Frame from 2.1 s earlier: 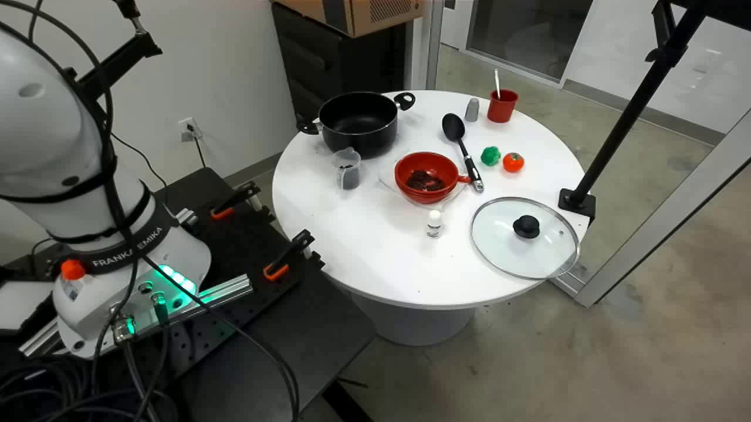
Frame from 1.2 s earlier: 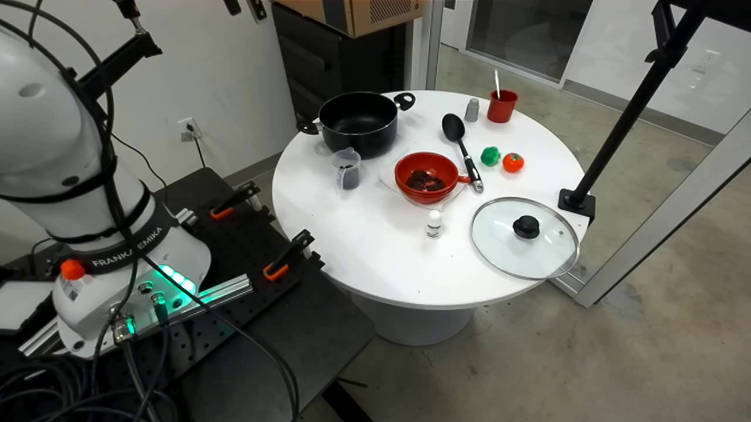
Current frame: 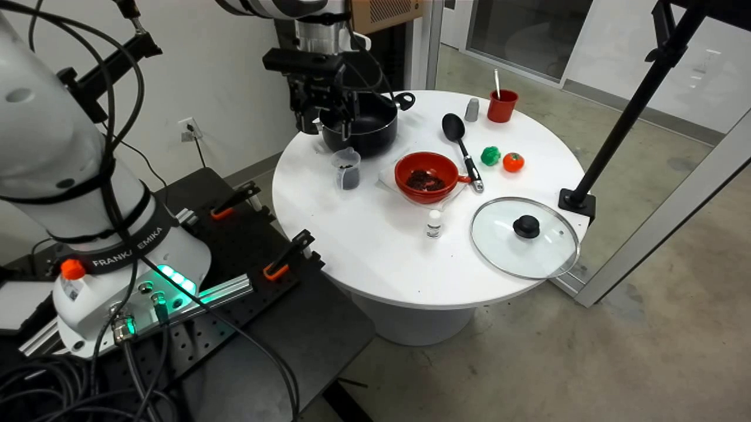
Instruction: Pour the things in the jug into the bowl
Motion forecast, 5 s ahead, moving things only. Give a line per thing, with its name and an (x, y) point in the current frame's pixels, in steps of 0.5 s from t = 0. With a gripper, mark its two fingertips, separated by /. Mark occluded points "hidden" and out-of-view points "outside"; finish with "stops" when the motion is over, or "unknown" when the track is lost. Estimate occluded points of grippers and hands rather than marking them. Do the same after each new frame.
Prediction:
clear plastic measuring jug: (347, 169) (347, 169) (347, 169) (347, 169) (347, 169) (347, 169) (347, 169) (347, 169) (346, 169) (341, 162) (345, 154)
gripper: (346, 139)/(310, 132) (344, 142)/(308, 142) (344, 158)/(310, 158) (352, 178)/(319, 177) (352, 174)/(320, 176) (357, 170)/(325, 172) (356, 177)/(325, 177) (346, 182)/(330, 182) (341, 185)/(332, 184) (332, 178)/(324, 175) (332, 166)/(325, 162)

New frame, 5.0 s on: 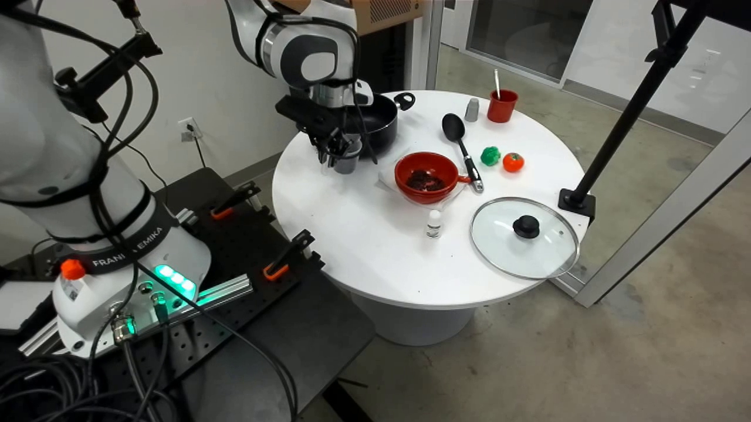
clear plastic measuring jug: (345, 154) (361, 143) (365, 136) (368, 130) (361, 131) (367, 137) (376, 138) (385, 142) stops
gripper: (332, 166)/(325, 162) (345, 153)/(339, 147) (361, 144)/(355, 137) (362, 134)/(358, 125) (348, 133)/(345, 123) (359, 140)/(358, 129) (370, 143)/(370, 131) (375, 148)/(375, 136) (385, 156)/(387, 145) (375, 160)/(374, 149) (381, 153)/(376, 143)

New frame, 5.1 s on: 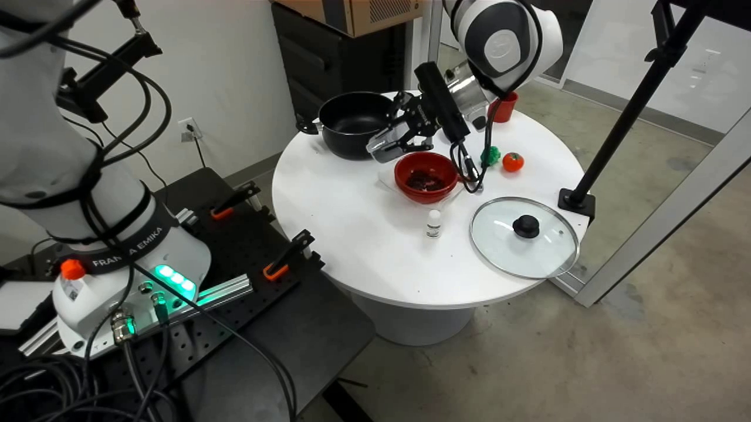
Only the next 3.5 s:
clear plastic measuring jug: (386, 145) (388, 144) (389, 142) (392, 140) (397, 139) (407, 134) (417, 130) (421, 129)
gripper: (383, 152)/(378, 142) (375, 158)/(370, 148) (382, 158)/(378, 149) (388, 145)/(385, 133) (394, 149)/(394, 138) (396, 138)/(398, 127) (403, 132)/(406, 122) (400, 121)/(405, 111)

